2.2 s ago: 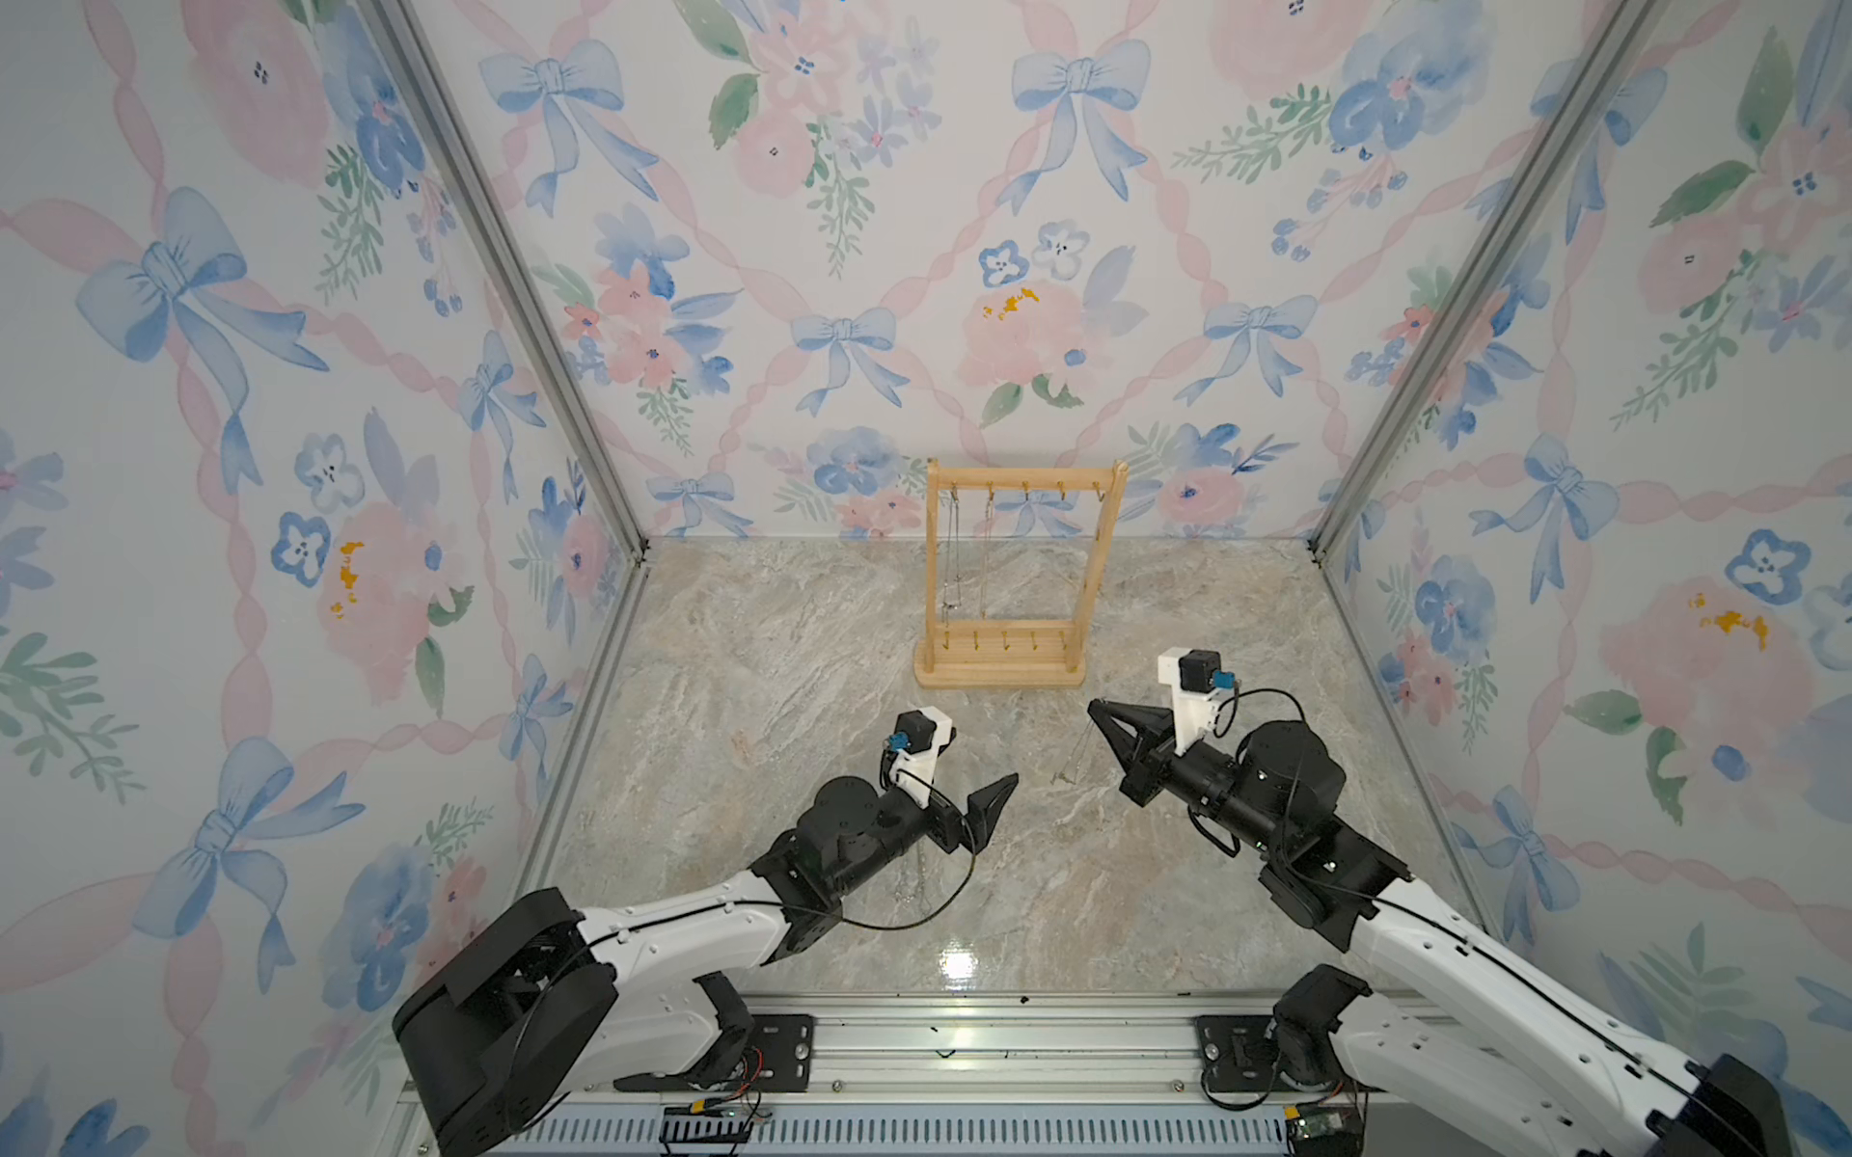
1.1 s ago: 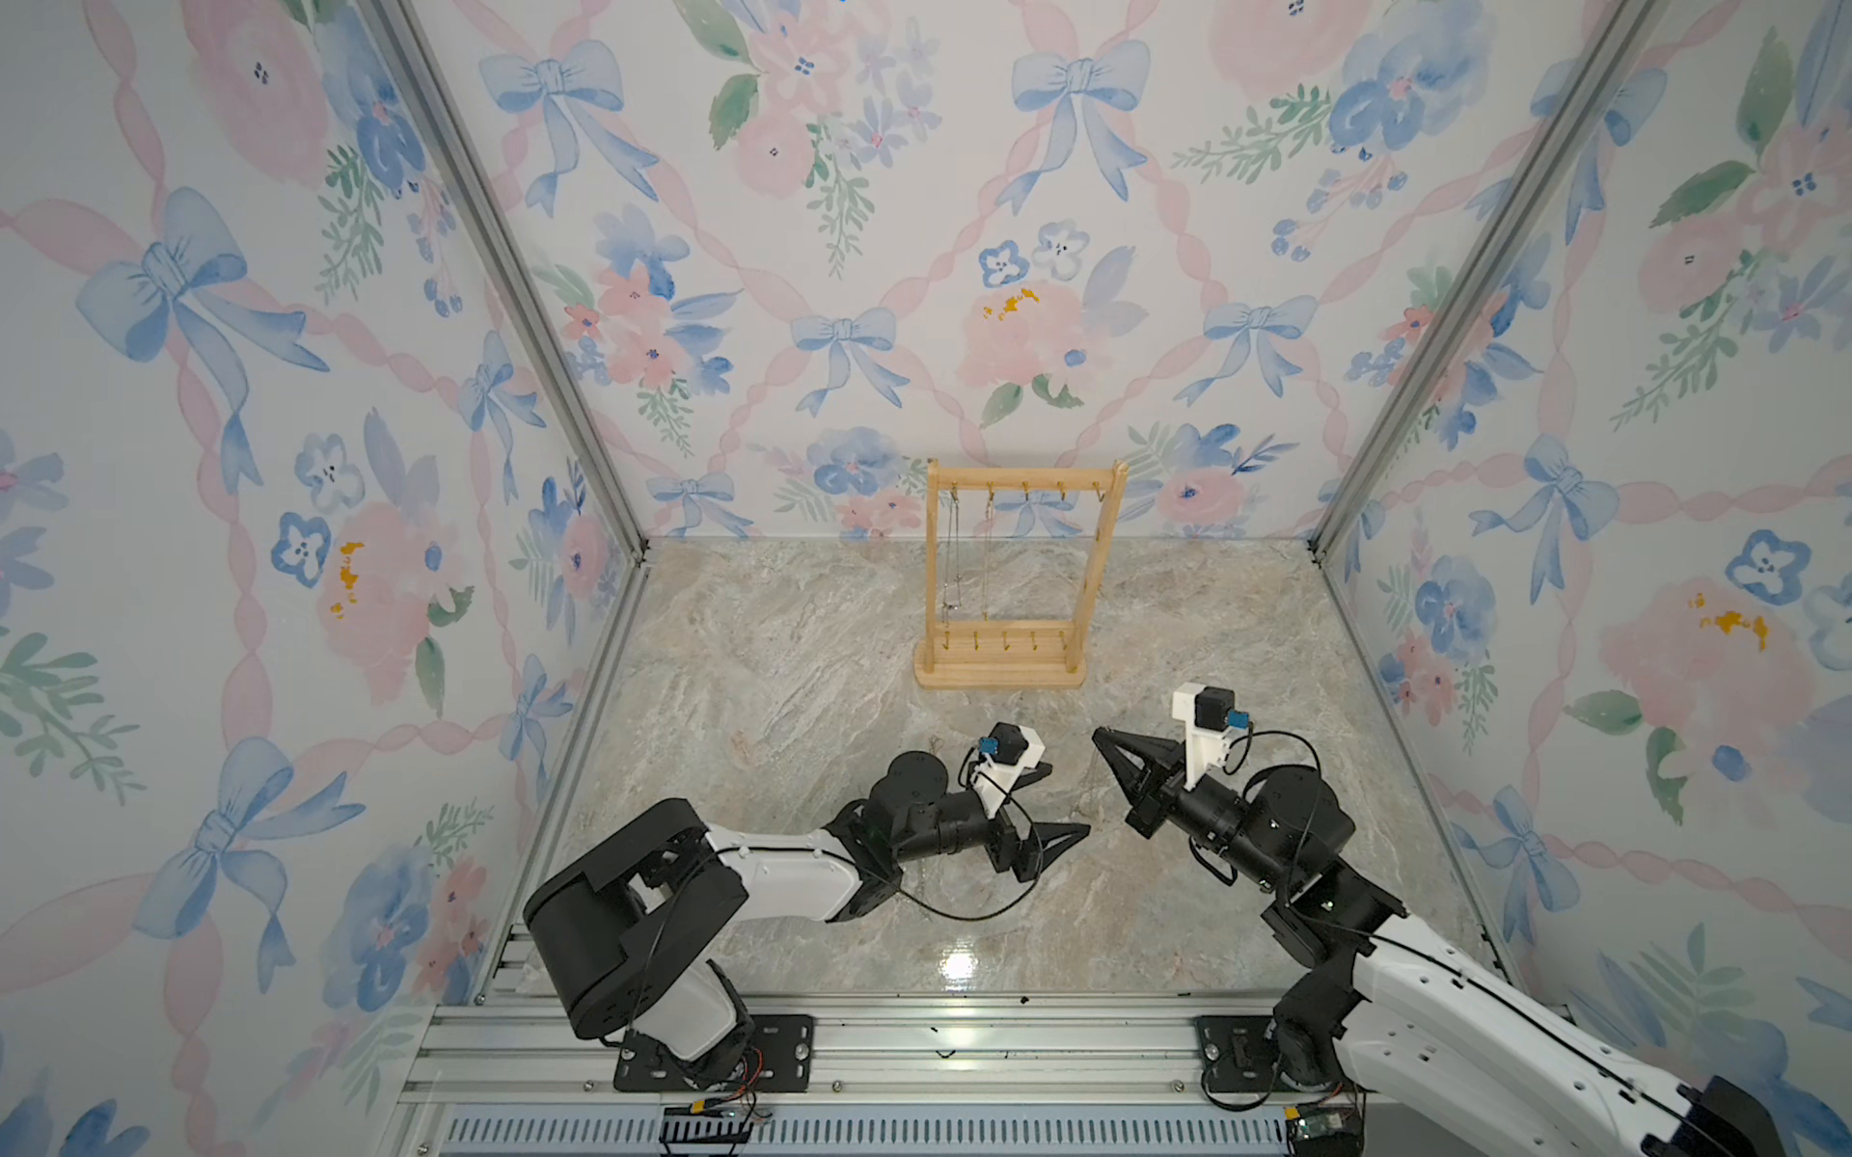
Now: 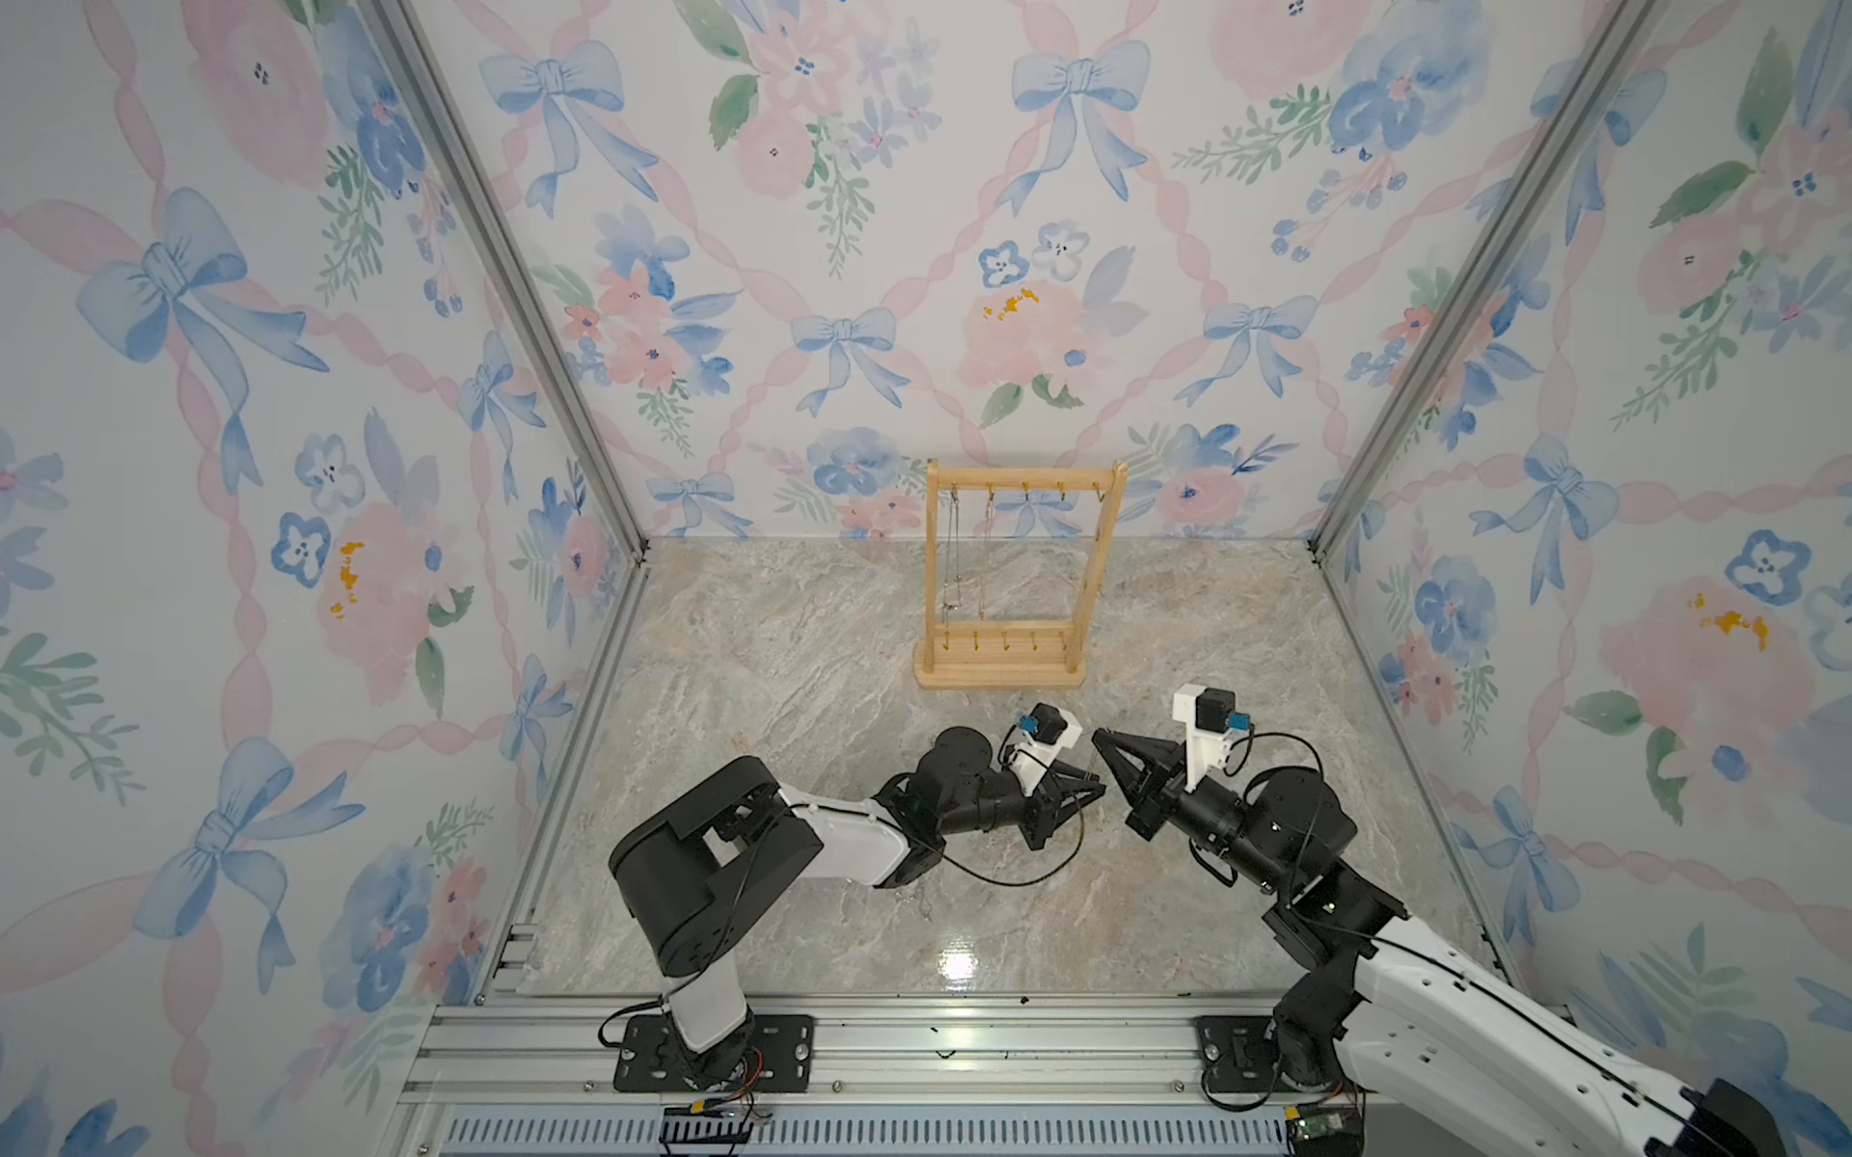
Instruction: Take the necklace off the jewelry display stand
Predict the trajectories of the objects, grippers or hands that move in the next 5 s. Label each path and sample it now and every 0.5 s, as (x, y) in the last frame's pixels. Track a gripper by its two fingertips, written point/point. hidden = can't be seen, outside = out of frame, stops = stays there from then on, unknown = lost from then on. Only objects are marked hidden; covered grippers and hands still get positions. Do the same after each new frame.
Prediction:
thin silver necklace: (1082, 775) (1082, 775) (1056, 801) (1019, 848) (1003, 866) (994, 870) (989, 867) (984, 865) stops
robot's left gripper: (1098, 783)/(1104, 792) (1100, 787)/(1101, 789) (1062, 825)/(1064, 827) (1017, 883)/(1019, 885) (997, 914)/(999, 915) (994, 907)/(996, 909) (990, 898)/(992, 900) (982, 896)/(986, 898) (981, 892)/(990, 898) stops
robot's right gripper: (1094, 736)/(1095, 735) (1094, 736)/(1095, 735) (1061, 760)/(1062, 759) (1025, 803)/(1026, 802) (1007, 831)/(1008, 830) (999, 829)/(1000, 828) (995, 825)/(996, 824) (989, 824)/(990, 823) (982, 821)/(984, 820) stops

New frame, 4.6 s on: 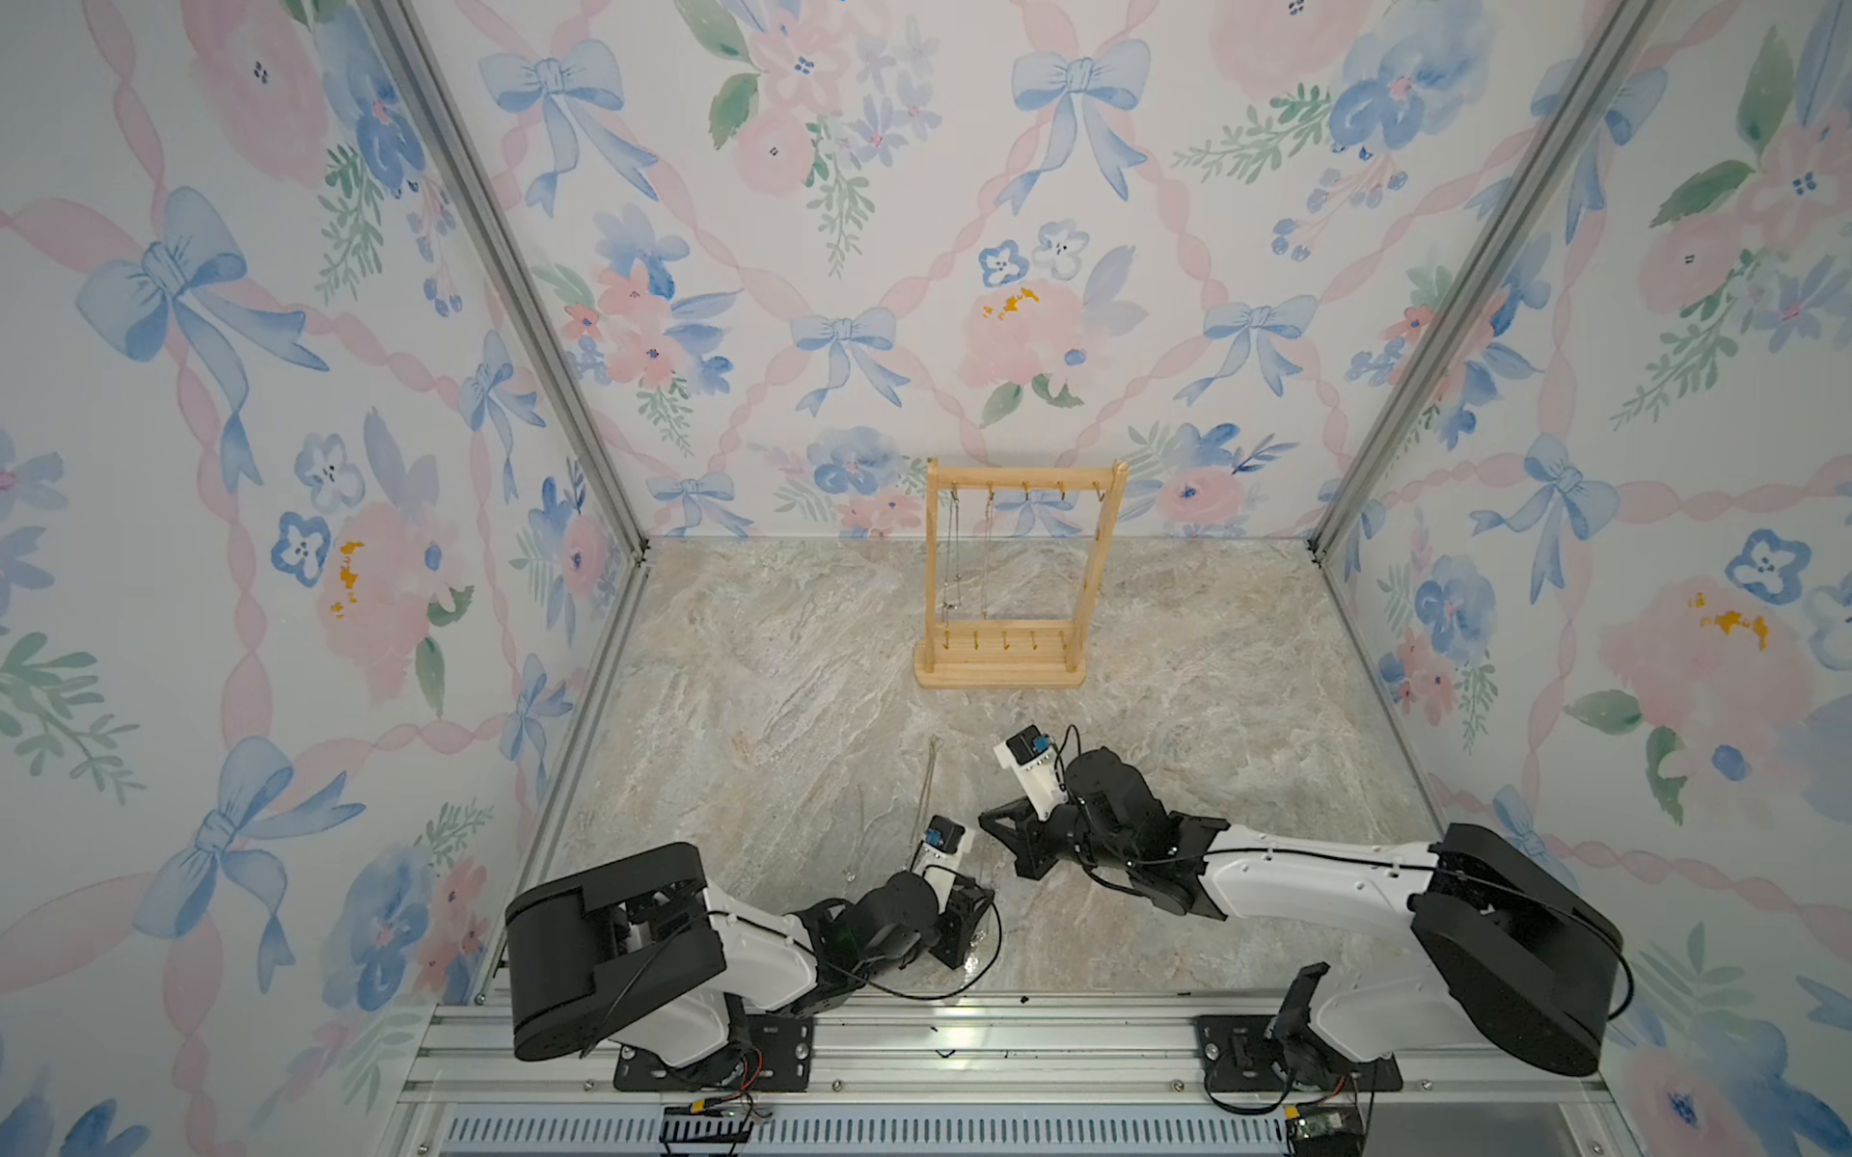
robot's right gripper: (981, 821)/(982, 820) (976, 812)/(977, 812) (973, 809)/(974, 808) (969, 804)/(970, 803) (970, 802)/(972, 801) (968, 797)/(969, 797) (972, 797)/(974, 796) (963, 791)/(972, 789) (967, 783)/(977, 781) (974, 777)/(986, 776) (993, 765)/(1006, 763)

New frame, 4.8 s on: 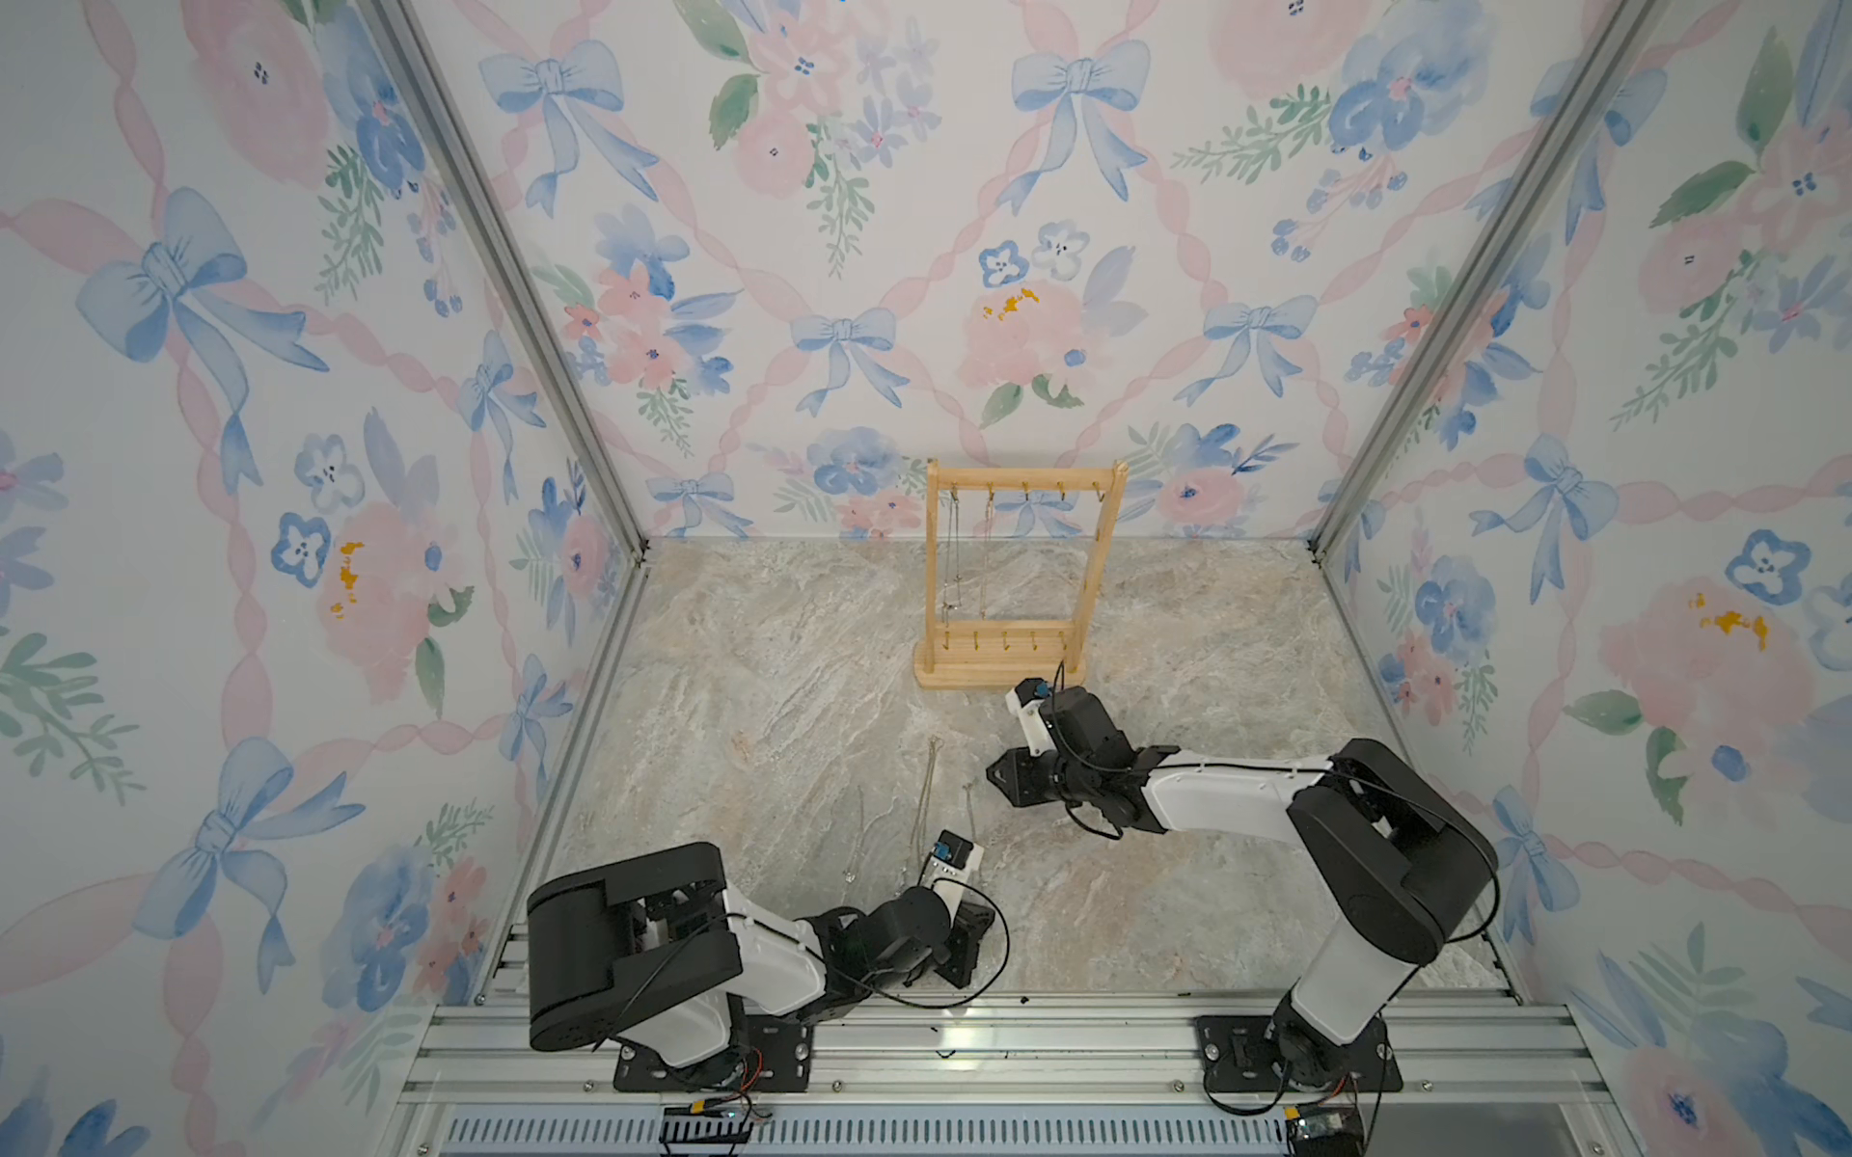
robot's left gripper: (990, 917)/(993, 919) (983, 909)/(993, 915) (971, 886)/(989, 897) (934, 763)/(984, 788) (930, 717)/(1000, 743) (900, 722)/(971, 737) (870, 722)/(941, 727) (871, 723)/(941, 727) stops
robot's right gripper: (988, 773)/(1001, 771) (1004, 756)/(1019, 753) (1028, 743)/(1045, 740) (1060, 734)/(1081, 727) (1068, 726)/(1093, 716) (1067, 727)/(1094, 714) (1072, 643)/(1095, 631) (997, 584)/(1018, 576) (977, 553)/(996, 546) (974, 530)/(993, 524) (976, 520)/(992, 515)

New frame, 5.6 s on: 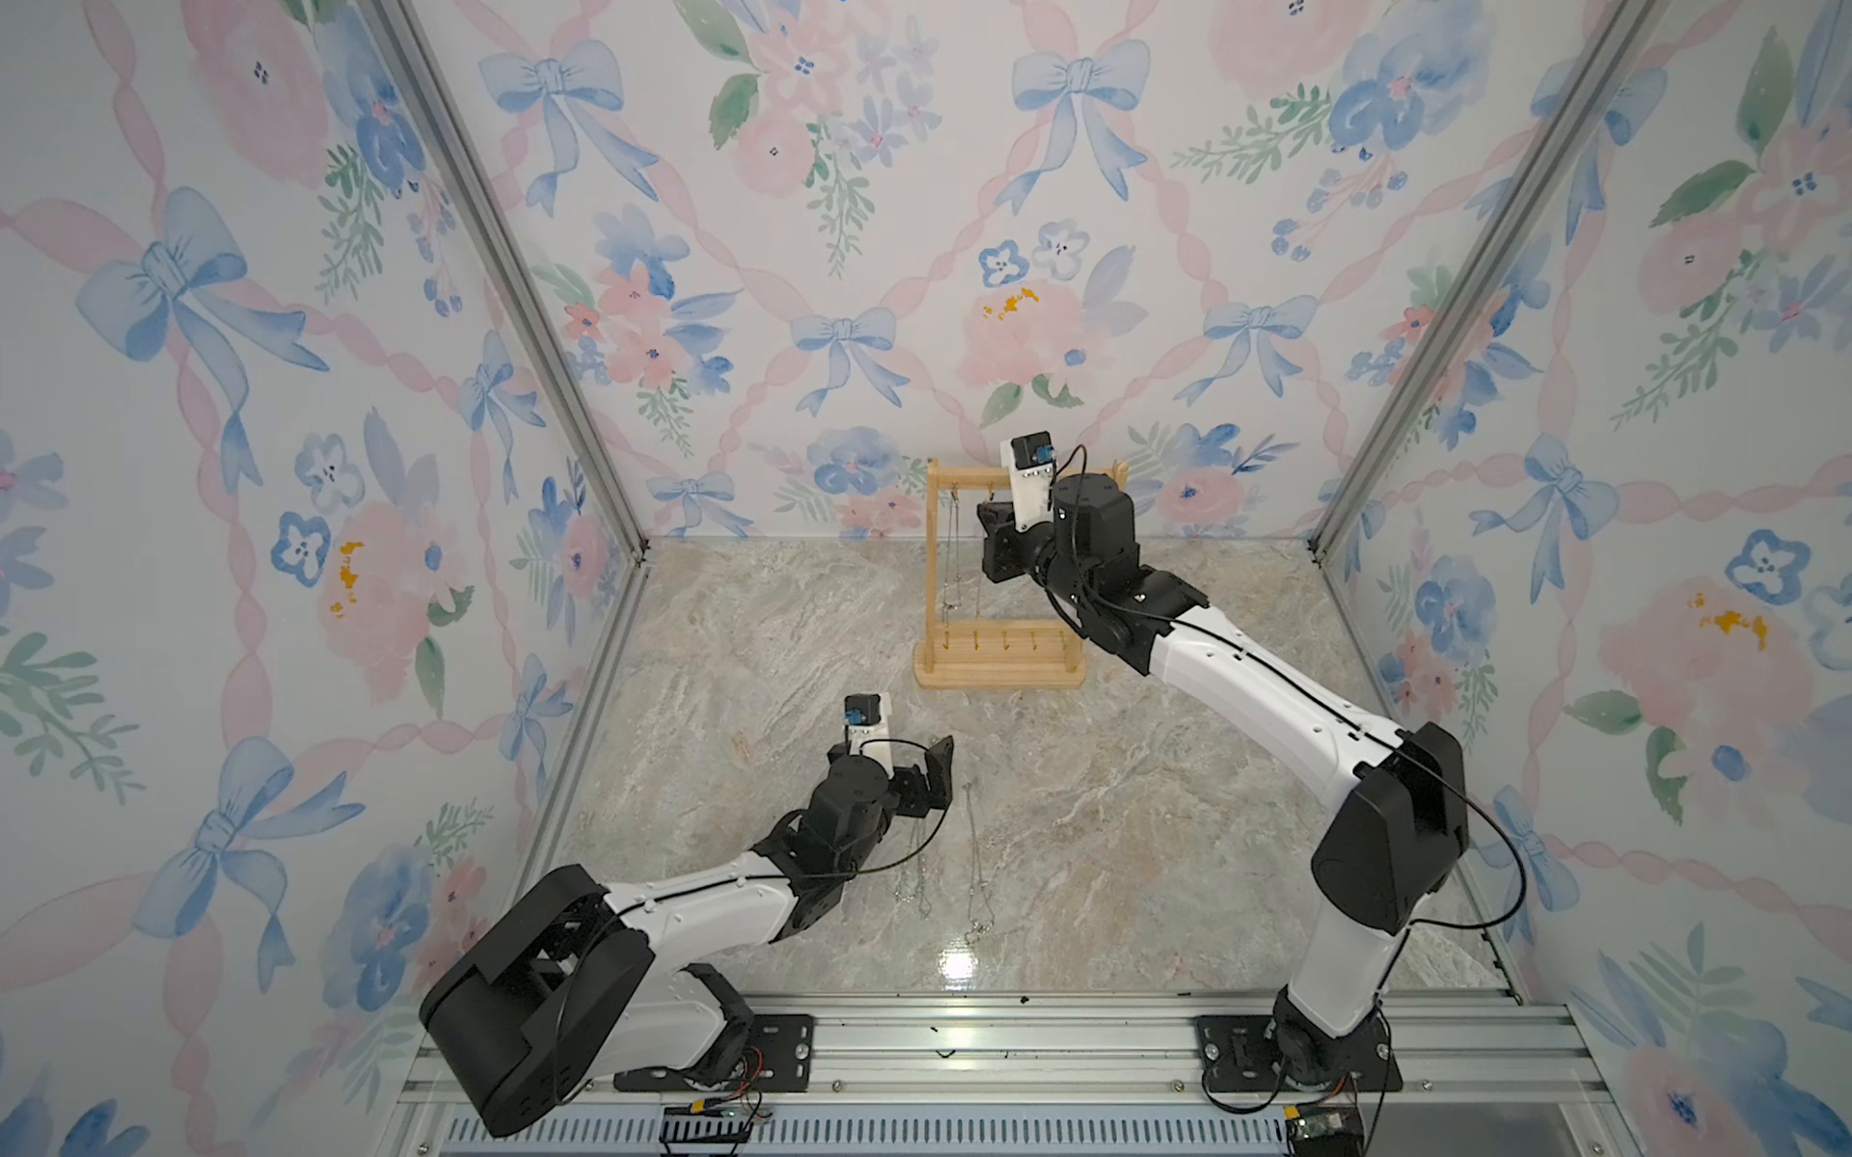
robot's right gripper: (980, 507)/(984, 506) (984, 509)/(986, 508) (984, 511)/(986, 511) (983, 507)/(985, 507) (986, 509)/(988, 509) (990, 511)/(992, 511) (1000, 509)/(1001, 509) (999, 512)/(1001, 512) (1010, 530)/(1011, 530) (1003, 541)/(1013, 538) (1000, 542)/(1014, 537)

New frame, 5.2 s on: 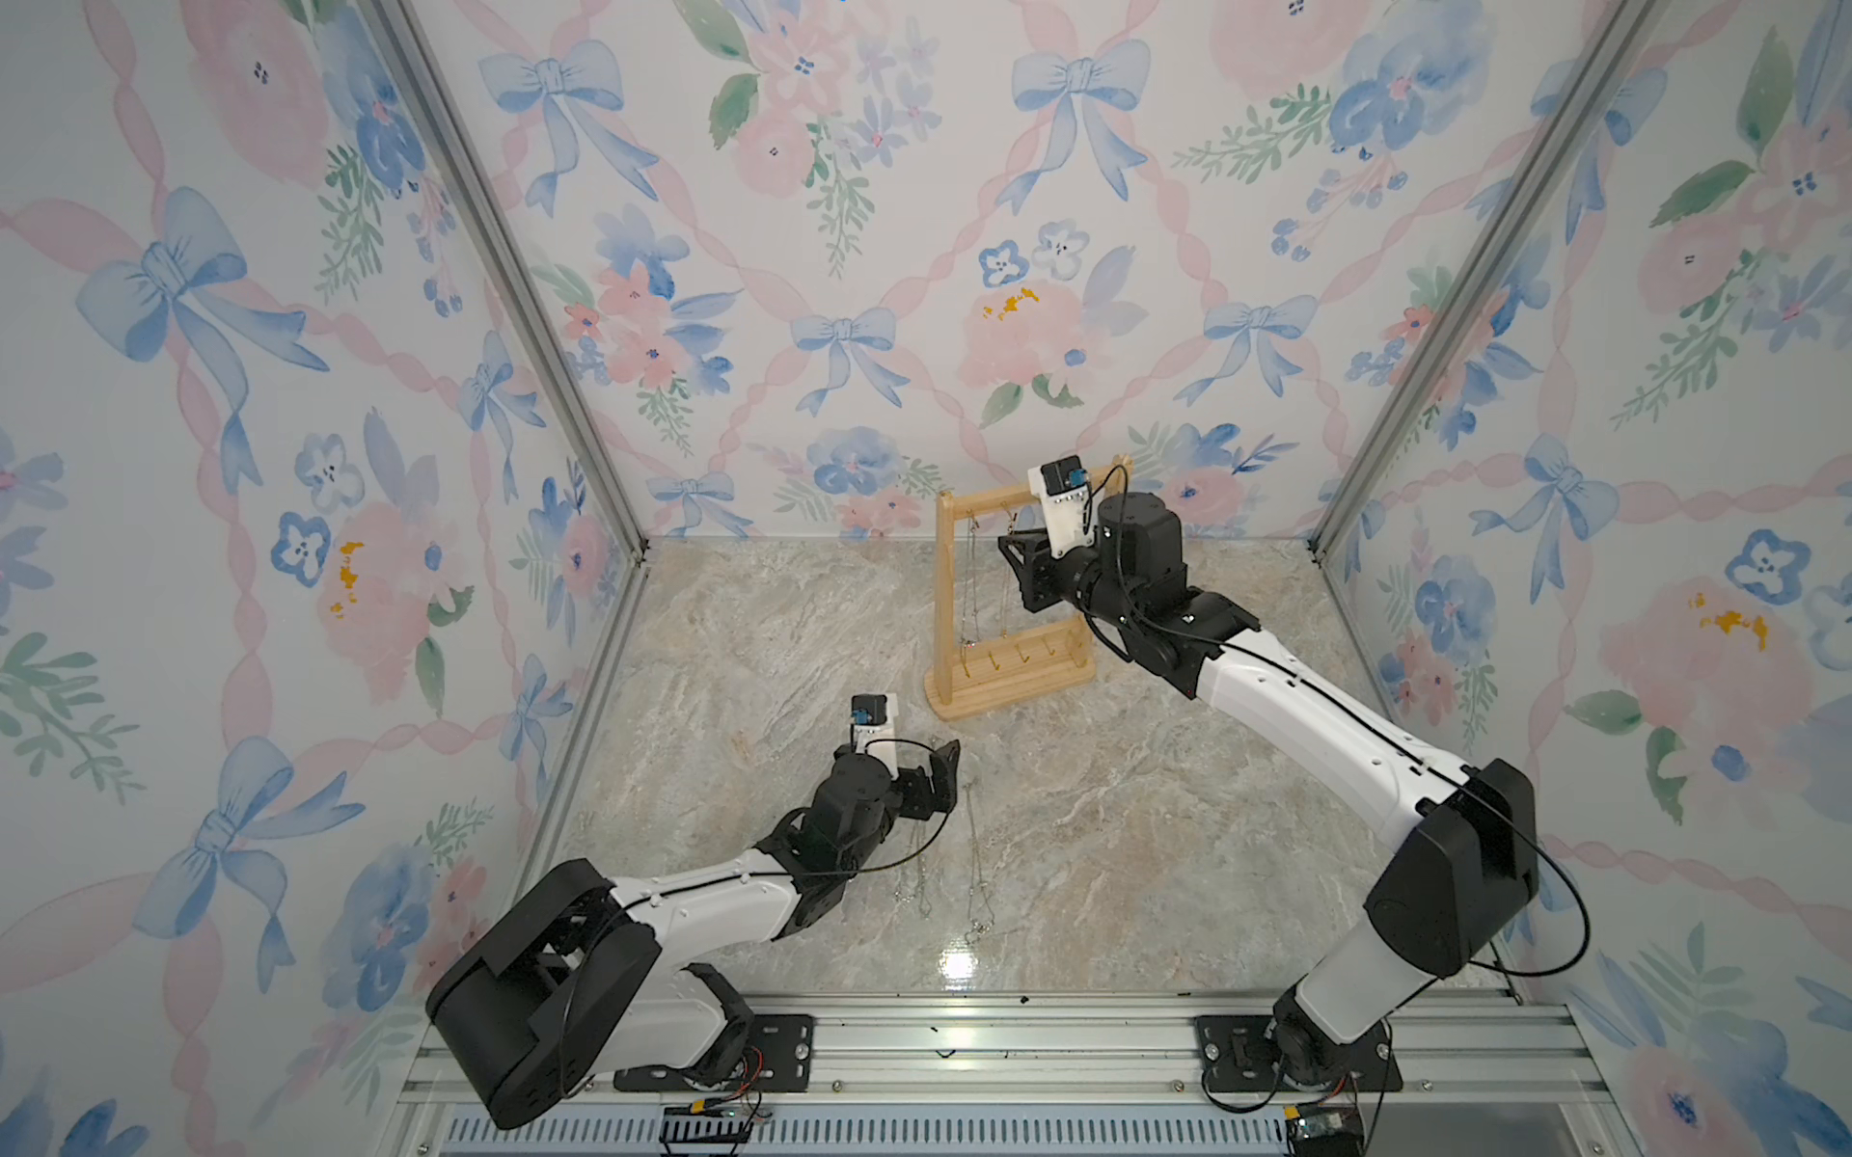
fine pale chain necklace: (1004, 573) (1004, 573) (1004, 573) (1004, 570) (1004, 568) (1013, 570) (1034, 576) (1057, 600) (1091, 693) (1106, 761) (1099, 784)
robot's left gripper: (891, 738)/(957, 745) (892, 738)/(958, 746) (892, 738)/(959, 746) (892, 738)/(959, 746) (892, 738)/(959, 746) (892, 738)/(959, 746) (893, 738)/(959, 747) (896, 727)/(962, 738) (929, 731)/(988, 767) (1005, 767)/(1041, 832) (1054, 764)/(1081, 822)
robot's right gripper: (1001, 540)/(1012, 536) (1006, 538)/(1007, 537) (1013, 529)/(1015, 529) (1013, 528)/(1015, 527) (1011, 518)/(1013, 518) (1018, 505)/(1019, 505) (1028, 497)/(1029, 496) (1073, 539)/(1074, 538) (1131, 649)/(1132, 648) (1125, 724)/(1126, 724) (1116, 739)/(1116, 738)

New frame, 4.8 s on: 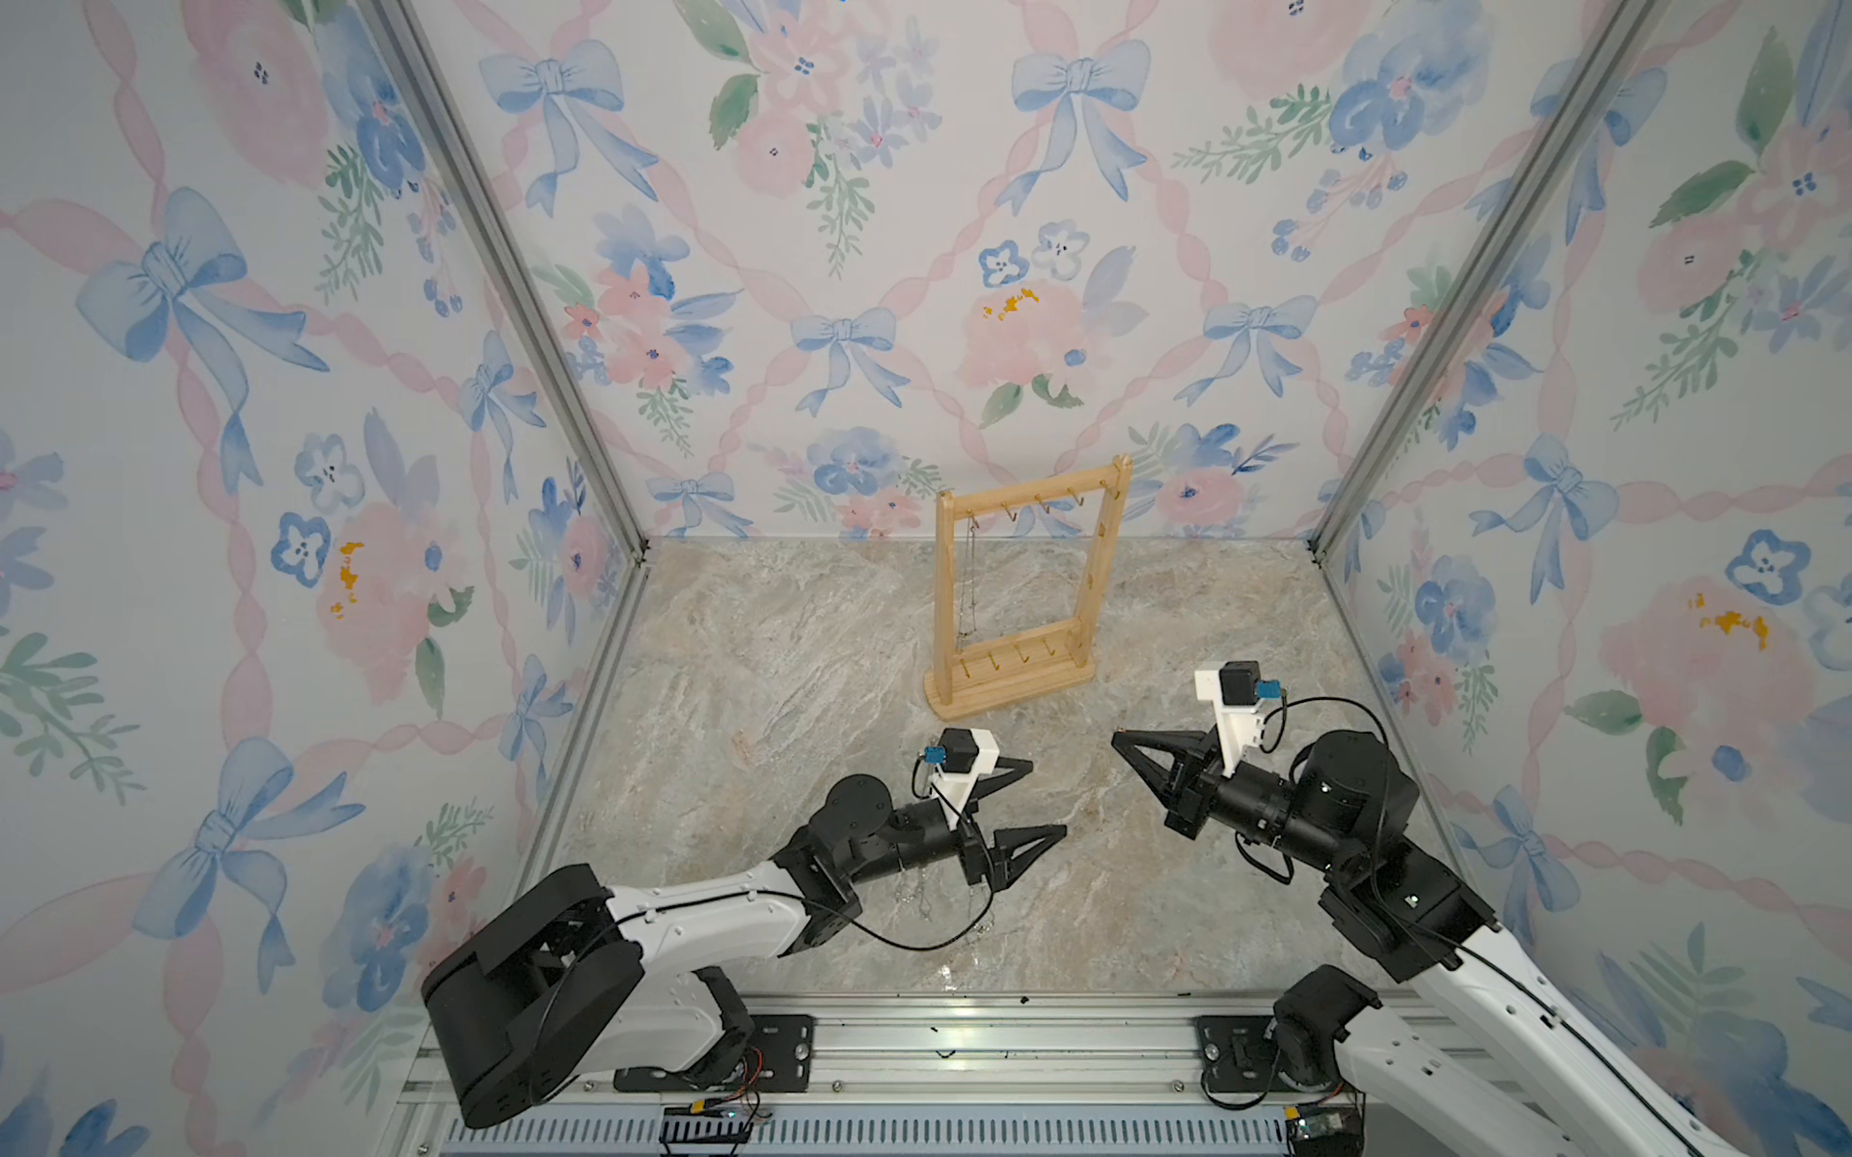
fine pale chain necklace: (1097, 781) (1104, 789) (1107, 793) (1109, 795) (1110, 797) (1107, 803) (1090, 836) (1067, 870) (1049, 875) (1043, 867) (1042, 862)
robot's left gripper: (1033, 769)/(1064, 832) (1092, 771)/(1112, 827) (1114, 788)/(1128, 826) (1123, 807)/(1127, 817) (1116, 823)/(1119, 832) (1110, 835)/(1110, 837) (1087, 884)/(1087, 885) (1060, 933)/(1061, 934) (1045, 930)/(1046, 931) (1044, 913)/(1045, 914) (1039, 906)/(1044, 910)
robot's right gripper: (1115, 736)/(1116, 736) (1123, 744)/(1124, 743) (1126, 747)/(1126, 746) (1126, 750)/(1126, 749) (1125, 750)/(1126, 749) (1119, 754)/(1120, 753) (1103, 787)/(1104, 786) (1075, 831)/(1075, 830) (1063, 825)/(1065, 824) (1057, 811)/(1058, 810) (1049, 808)/(1051, 807)

